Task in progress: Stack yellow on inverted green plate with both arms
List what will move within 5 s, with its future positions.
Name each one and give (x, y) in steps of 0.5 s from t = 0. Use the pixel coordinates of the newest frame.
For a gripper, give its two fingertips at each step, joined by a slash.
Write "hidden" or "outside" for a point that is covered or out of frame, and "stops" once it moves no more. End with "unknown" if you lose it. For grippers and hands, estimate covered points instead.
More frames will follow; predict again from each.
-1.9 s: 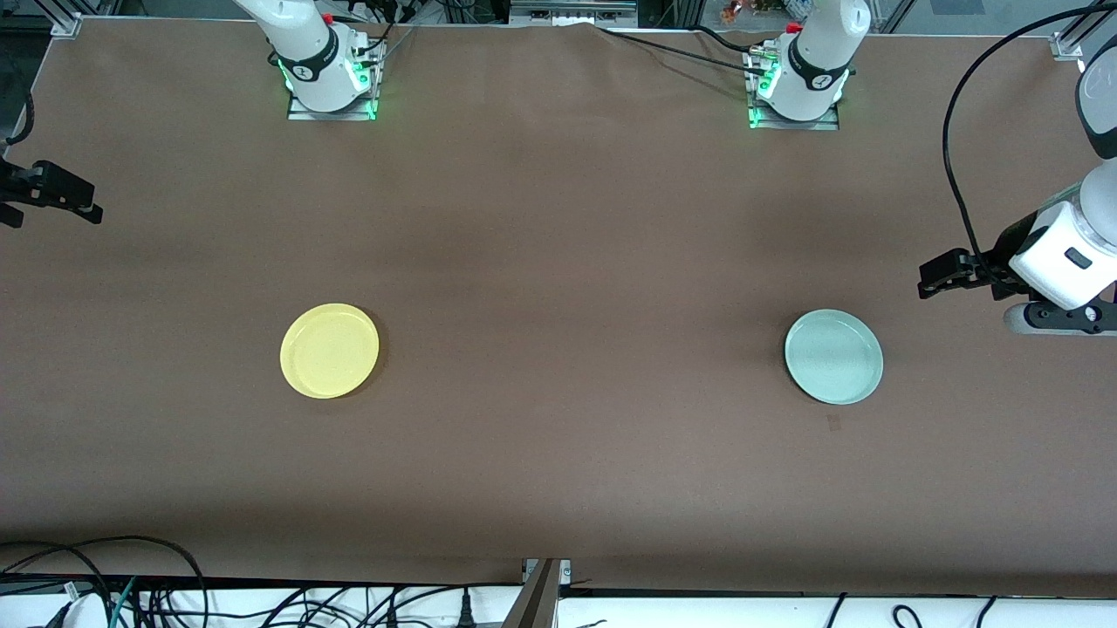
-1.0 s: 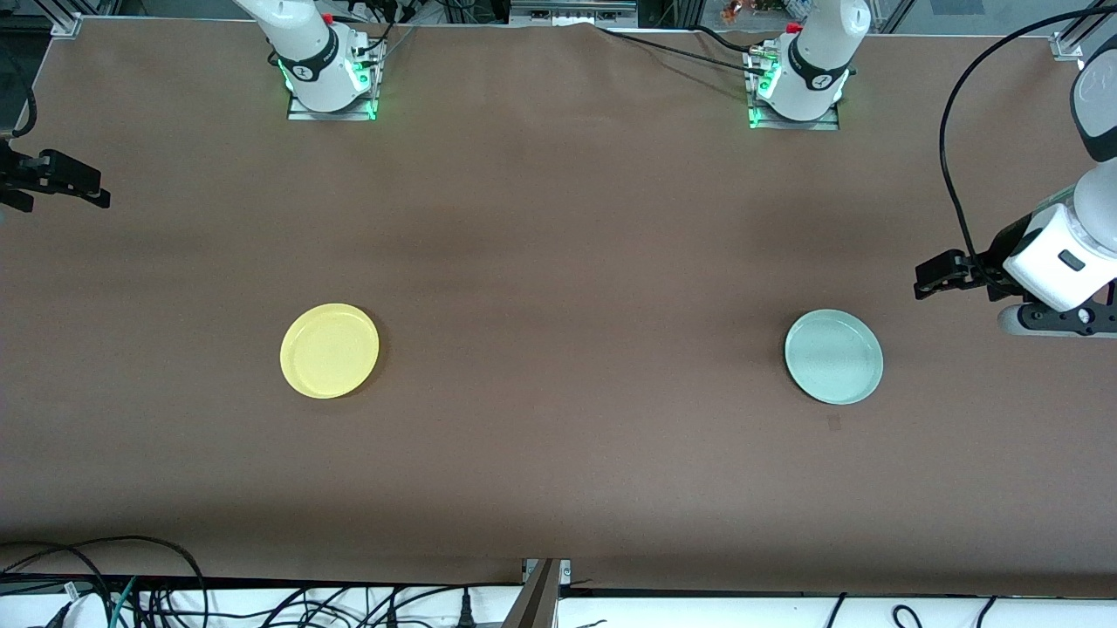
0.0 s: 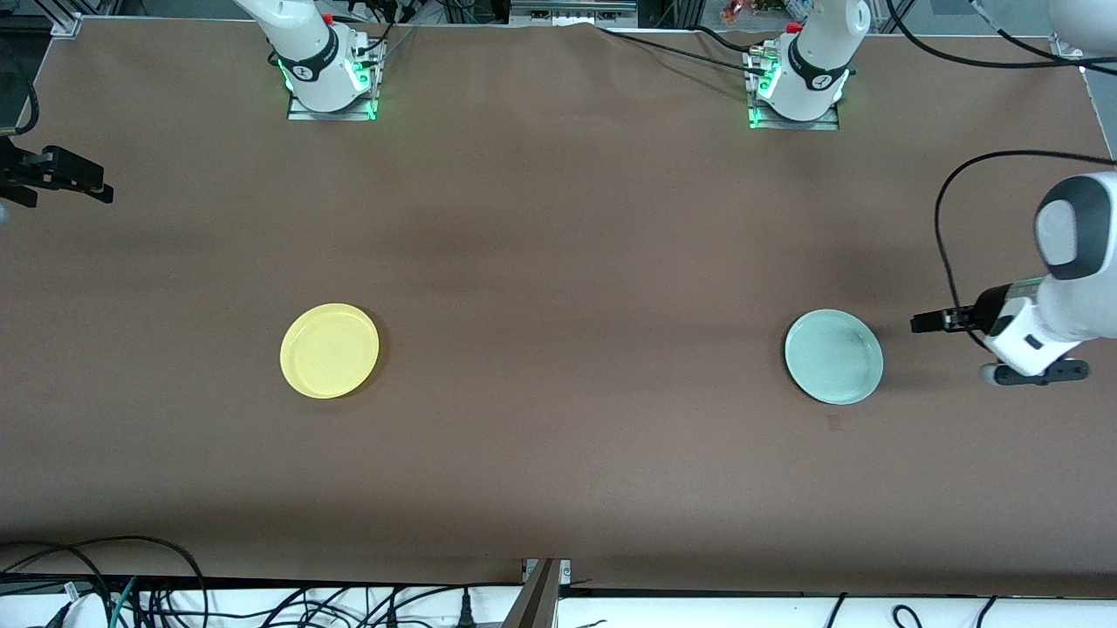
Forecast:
green plate: (834, 356) (834, 356) (834, 356) (834, 356) (832, 356) (823, 359) (808, 364) (782, 365) (747, 380) (698, 406) (670, 403)
robot's left gripper: (913, 326)/(965, 322) (883, 334)/(926, 331) (866, 341)/(905, 345) (859, 352)/(896, 359) (864, 360)/(884, 364) (870, 364)/(871, 364) (861, 374)/(862, 375) (821, 383)/(822, 384) (803, 396)/(804, 397) (739, 420)/(740, 421) (703, 417)/(704, 418)

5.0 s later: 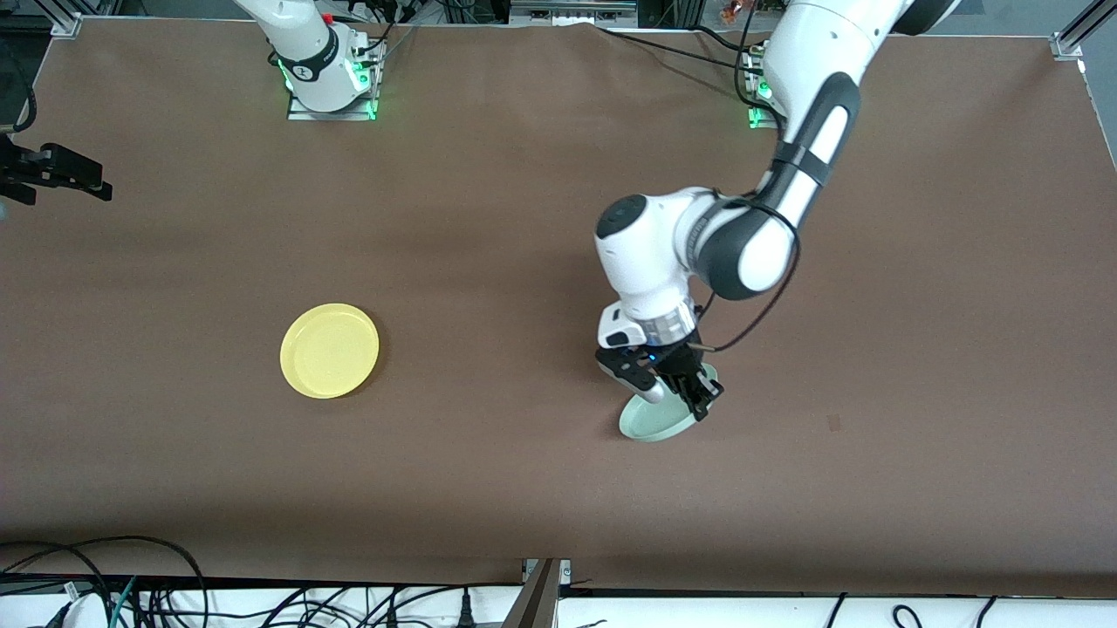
green plate: (668, 403) (629, 379) (601, 367) (578, 354) (557, 332) stops
robot's left gripper: (701, 415)/(701, 415) (646, 379)/(647, 379) (604, 363)/(605, 363) (585, 349)/(585, 349) (546, 302)/(553, 304) (520, 281)/(550, 287) (516, 289)/(562, 294) (617, 335)/(680, 340) (828, 347)/(902, 343) (931, 295)/(1004, 287) (945, 265)/(1018, 261)

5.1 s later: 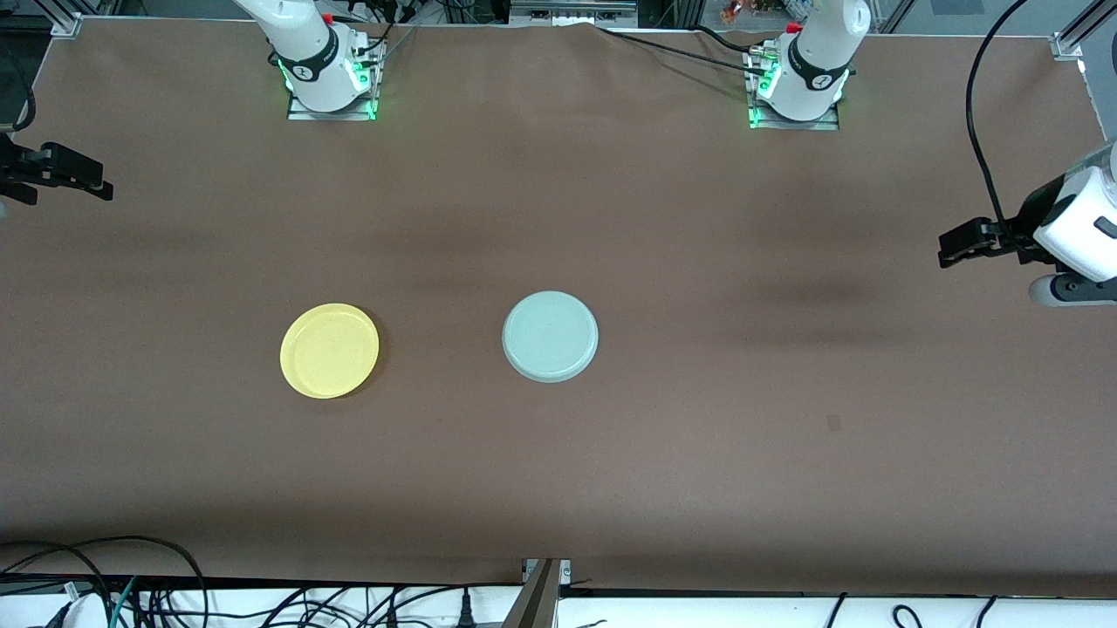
yellow plate: (330, 351) (330, 351) (330, 351) (330, 351) (330, 351) (330, 351) (330, 351) (373, 345) (445, 337) (523, 329) (553, 330)
robot's right gripper: (36, 197)/(106, 193) (68, 240)/(132, 238) (174, 307)/(226, 304) (185, 310)/(235, 308) (223, 327)/(272, 327) (260, 352)/(296, 354) (284, 345)/(287, 345) (313, 334)/(314, 334) (423, 330)/(424, 330) (500, 316)/(501, 316) (490, 314)/(507, 318)

